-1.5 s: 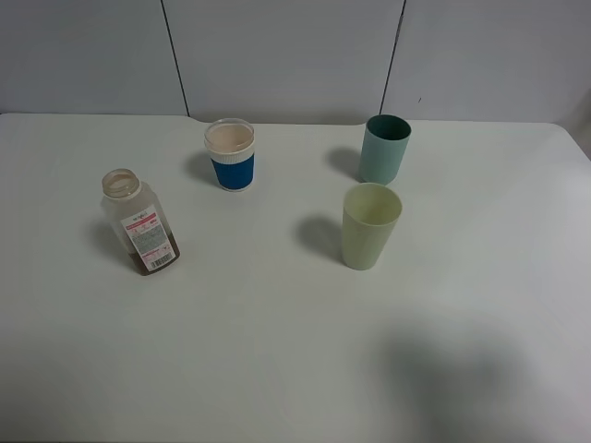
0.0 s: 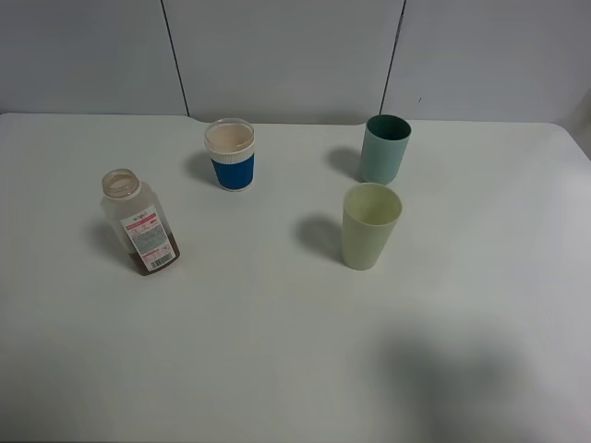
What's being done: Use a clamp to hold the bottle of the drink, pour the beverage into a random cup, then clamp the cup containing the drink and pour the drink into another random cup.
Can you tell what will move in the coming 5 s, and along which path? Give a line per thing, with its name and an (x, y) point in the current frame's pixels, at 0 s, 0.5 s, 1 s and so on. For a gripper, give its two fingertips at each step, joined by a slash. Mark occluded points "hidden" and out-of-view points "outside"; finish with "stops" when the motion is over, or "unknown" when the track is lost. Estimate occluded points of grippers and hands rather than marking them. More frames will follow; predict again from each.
clear plastic drink bottle: (140, 223) (140, 223) (140, 223) (140, 223) (140, 223) (142, 224) (147, 226) (117, 208) (75, 183) (69, 149) (97, 128)
left gripper: outside outside (113, 309)/(57, 242) (139, 286)/(86, 227) (163, 265)/(111, 216) (174, 250)/(125, 211) (168, 237)/(134, 215) (143, 218)/(110, 200) (113, 196)/(77, 179) (119, 166)/(73, 145) (157, 159)/(100, 118)

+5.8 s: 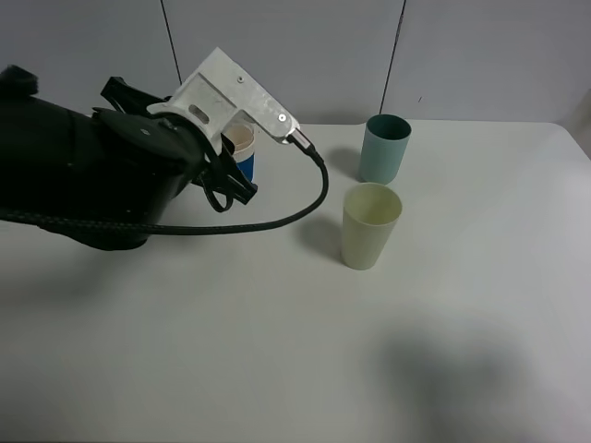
clear plastic drink bottle: (199, 136) (234, 147) (265, 150) (276, 149) (287, 146) (297, 138) (305, 131) (316, 126) (319, 123) (320, 120) (322, 118)
left gripper: (251, 185)/(152, 102) (272, 195)/(192, 112) (297, 203)/(236, 115) (298, 196)/(250, 109) (299, 188)/(265, 102) (299, 182)/(281, 94) (301, 176)/(293, 89) (309, 171)/(306, 84) (308, 168)/(313, 82) (305, 165)/(318, 81) (304, 161)/(323, 79)

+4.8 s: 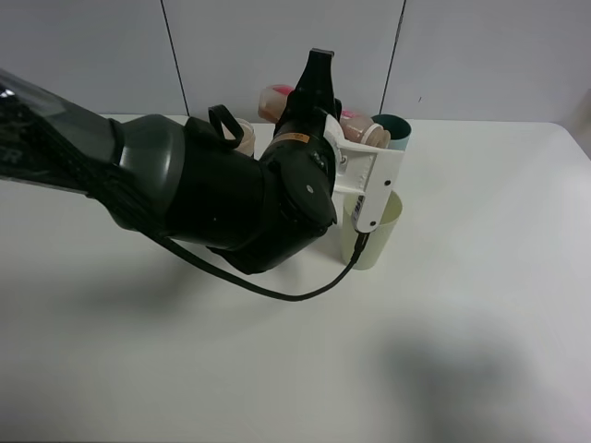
clear plastic drink bottle: (321, 119) (323, 116) (322, 113) (321, 109) (317, 102) (315, 99) (319, 93) (328, 87) (334, 81) (347, 74) (352, 75)
left gripper: (305, 162)/(321, 79) (303, 159)/(326, 78) (302, 156)/(328, 77) (299, 152)/(327, 72) (295, 144)/(325, 66) (293, 140)/(325, 62) (294, 134)/(332, 58) (299, 126)/(342, 52) (303, 119)/(351, 47) (312, 111)/(365, 42) (320, 112)/(366, 44)

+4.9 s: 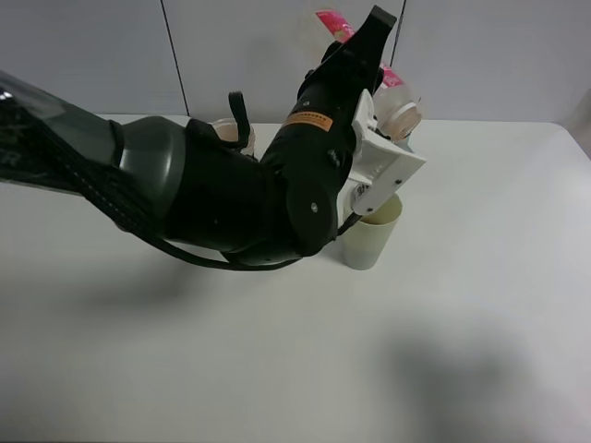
clear plastic drink bottle: (357, 73) (324, 86) (290, 98) (249, 118) (196, 146) (144, 154) (148, 166) (152, 179) stops
left gripper: (321, 110)/(375, 42) (312, 125)/(317, 60) (303, 141)/(259, 78) (274, 152)/(211, 103) (221, 157)/(175, 139) (166, 159)/(127, 147) (168, 172)/(133, 159) (170, 185)/(138, 171) (172, 187)/(140, 174) (182, 190)/(130, 169) (167, 169)/(96, 144)

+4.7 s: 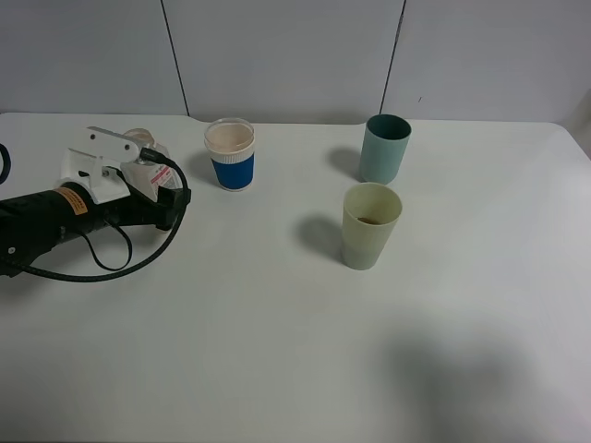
left gripper: (191, 192)/(122, 164) (147, 151)/(76, 127) (104, 110)/(30, 90) outside outside outside outside outside outside outside outside

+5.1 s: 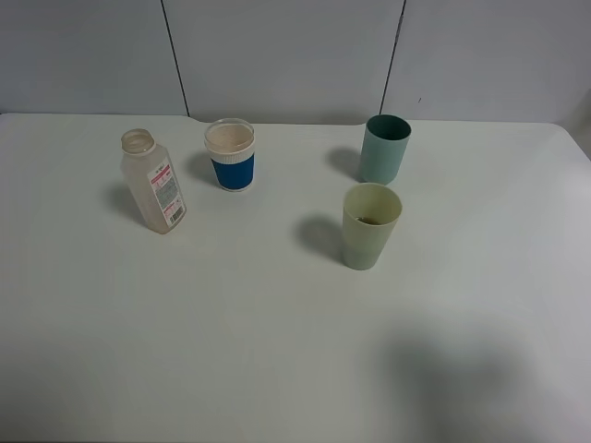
right gripper: outside outside outside outside outside (509, 98)/(573, 72) (485, 145)/(554, 115) (448, 220)/(525, 181) (425, 280)/(498, 240) (375, 287)/(437, 246) (366, 272)/(421, 227)

